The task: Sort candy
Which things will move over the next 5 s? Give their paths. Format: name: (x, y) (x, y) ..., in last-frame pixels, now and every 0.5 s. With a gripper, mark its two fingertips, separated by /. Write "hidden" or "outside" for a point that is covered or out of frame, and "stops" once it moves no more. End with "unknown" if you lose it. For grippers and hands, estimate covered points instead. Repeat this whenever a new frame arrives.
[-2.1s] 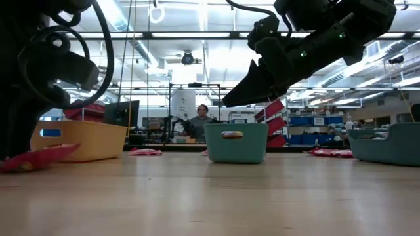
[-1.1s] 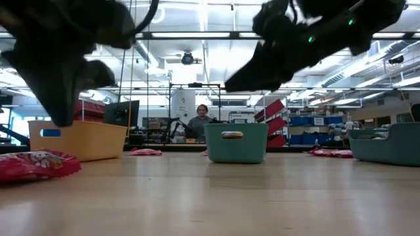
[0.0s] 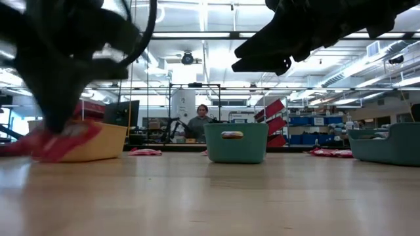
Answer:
red candy packet: (49, 142) (88, 105) (83, 120) (79, 129) (78, 132) (76, 135) (77, 132) hidden hidden hidden hidden
robot's left gripper: (61, 132)/(60, 132) (105, 79)/(105, 79) (74, 121)/(74, 121) (82, 126)/(79, 126) (83, 126)/(75, 125) (71, 129)/(67, 129) (90, 121)/(78, 120) (82, 118)/(71, 121) (88, 137)/(88, 137) (115, 120)/(115, 120) (161, 66)/(161, 66)
robot's right gripper: (238, 55)/(235, 67) (246, 60)/(245, 69) (251, 74)/(253, 80) (251, 79)/(254, 84) (251, 79)/(254, 85) (251, 79)/(254, 85) (252, 79)/(254, 85) (251, 78)/(253, 84) (252, 80)/(252, 81) (264, 86)/(266, 87) (306, 133)/(311, 129)

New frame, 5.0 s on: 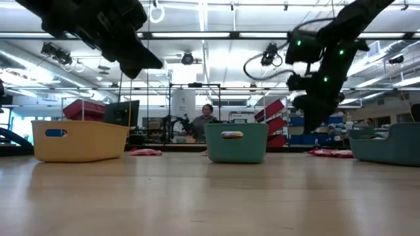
red candy packet: (324, 152) (320, 151) (311, 147) (263, 87) hidden hidden hidden hidden (239, 3) (179, 57) (108, 100)
robot's left gripper: (161, 66)/(161, 66) (166, 51)/(166, 51) (164, 20)/(164, 20) (157, 19)/(156, 18) (180, 3)/outside outside outside outside outside (176, 41)/(176, 41) (112, 85)/(112, 85)
robot's right gripper: (306, 133)/(311, 129) (315, 155)/(320, 149) (308, 146)/(308, 146) (263, 85)/(263, 85) outside outside outside outside outside/(251, 2) outside/(256, 10) outside/(256, 10)

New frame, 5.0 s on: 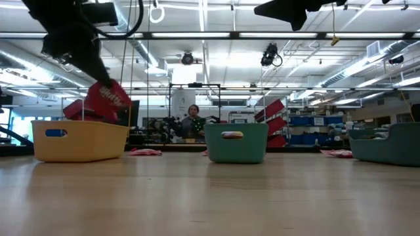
red candy packet: (146, 152) (146, 152) (146, 152) (146, 152) (146, 152) (146, 152) (146, 152) (148, 147) (154, 136) (149, 119) (106, 106)
robot's left gripper: (112, 85)/(112, 85) (97, 110)/(97, 110) (106, 112)/(102, 117) (101, 120)/(100, 121) (125, 110)/(125, 110) (144, 106)/(144, 106) (147, 134)/(148, 134) (144, 151)/(145, 153) (151, 148)/(151, 148) (153, 117)/(153, 117) (100, 95)/(100, 95)
robot's right gripper: outside/(256, 10) outside/(256, 11) outside/(256, 11) (260, 4)/(258, 15) (257, 18)/(257, 18) (253, 28)/(253, 31) (248, 46)/(248, 50) (248, 46)/(248, 50) (248, 46)/(248, 50) (251, 52)/(251, 56) (252, 55)/(252, 59)

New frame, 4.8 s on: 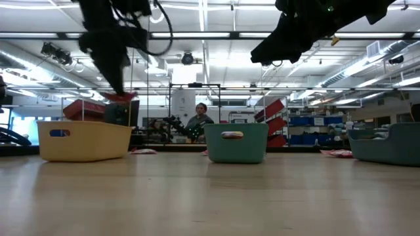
red candy packet: (119, 97) (87, 121) (77, 129) (75, 135) stops
red candy packet: (144, 151) (144, 151) (144, 151) (144, 151) (144, 151) (144, 151) (144, 151) (145, 151) (149, 150) (145, 141) (123, 127)
robot's left gripper: (122, 96)/(122, 96) (85, 118)/(85, 118) (82, 123)/(78, 123) (74, 127)/(73, 127) (110, 99)/(110, 99) (136, 105)/(136, 105) (138, 141)/(140, 141) (132, 149)/(136, 150) (136, 157)/(139, 157) (142, 132)/(142, 132) (130, 87)/(130, 87)

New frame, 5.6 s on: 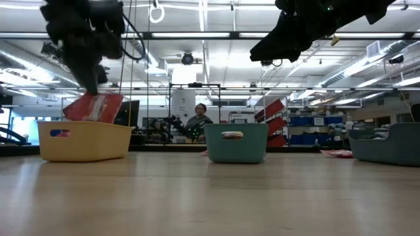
red candy packet: (96, 109) (98, 119) hidden hidden hidden hidden hidden hidden hidden hidden hidden
red candy packet: (339, 153) (339, 153) (339, 153) (339, 153) (339, 153) (339, 153) (339, 153) (327, 144) (293, 93) (263, 22) (266, 8)
robot's left gripper: (94, 94)/(94, 94) (95, 109)/(95, 109) (92, 121)/(89, 118) (100, 126)/(100, 125) (110, 139)/(110, 139) (147, 95)/(147, 95) (156, 80)/(156, 80) (158, 76)/(158, 76) (182, 38)/(182, 38) (205, 12)/(203, 7) outside
robot's right gripper: (252, 54)/(252, 58) (251, 54)/(252, 58) (251, 52)/(251, 57) (254, 60)/(255, 64) (259, 66)/(260, 70) (306, 116)/(312, 115) (328, 147)/(336, 142) (330, 154)/(331, 153) (278, 102)/(278, 102) (258, 9)/(257, 10) outside

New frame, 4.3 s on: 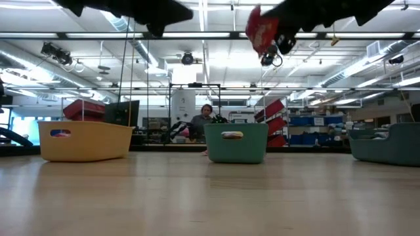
red candy packet: (262, 31) (264, 9) (269, 6) (273, 2) (231, 29) (177, 63) (125, 95) (85, 120) (78, 128) (77, 133) (77, 132)
robot's left gripper: (192, 17)/(191, 15) (226, 5)/outside outside outside (268, 7)/(267, 6) (198, 48)/(198, 48) (115, 94)/(115, 94) (78, 119)/(76, 120) (86, 110)/(82, 111) (83, 125)/(83, 125) (132, 45)/(132, 44)
robot's right gripper: (257, 26)/(257, 27) outside outside outside outside (274, 1)/(268, 15) (268, 22)/(264, 34) (266, 23)/(263, 35) (267, 24)/(263, 36) (261, 41)/(262, 46) (253, 120)/(261, 121)

